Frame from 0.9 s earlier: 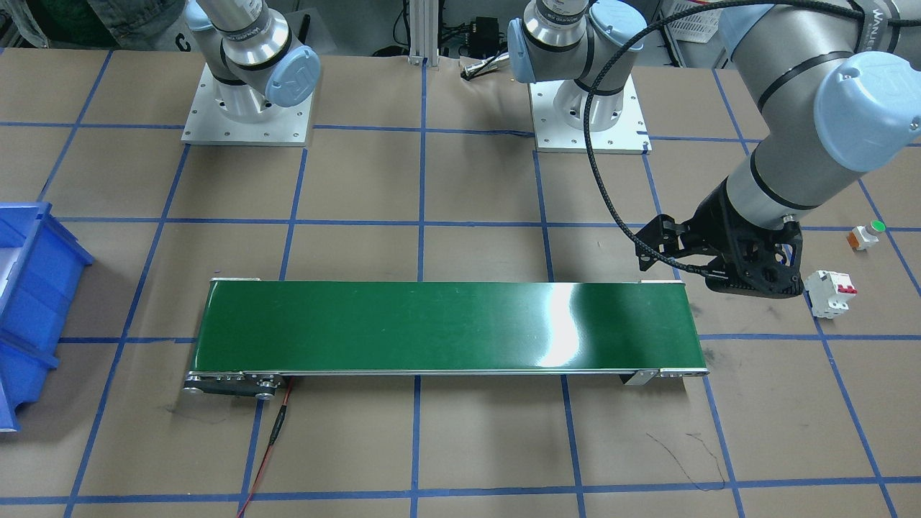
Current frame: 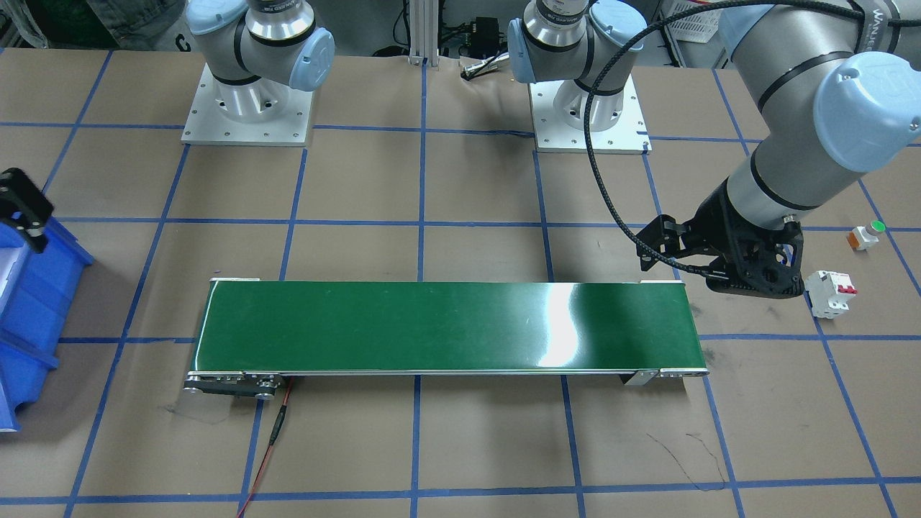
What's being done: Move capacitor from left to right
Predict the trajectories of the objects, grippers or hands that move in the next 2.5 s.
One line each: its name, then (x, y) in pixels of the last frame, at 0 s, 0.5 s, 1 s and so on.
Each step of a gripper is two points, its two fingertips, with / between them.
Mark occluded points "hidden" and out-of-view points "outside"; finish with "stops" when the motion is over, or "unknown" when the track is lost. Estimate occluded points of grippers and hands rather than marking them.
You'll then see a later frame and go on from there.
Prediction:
robot's right gripper: (37, 248)/outside (116, 238)/(37, 239) (196, 234)/(120, 234) (240, 231)/(167, 230) stops

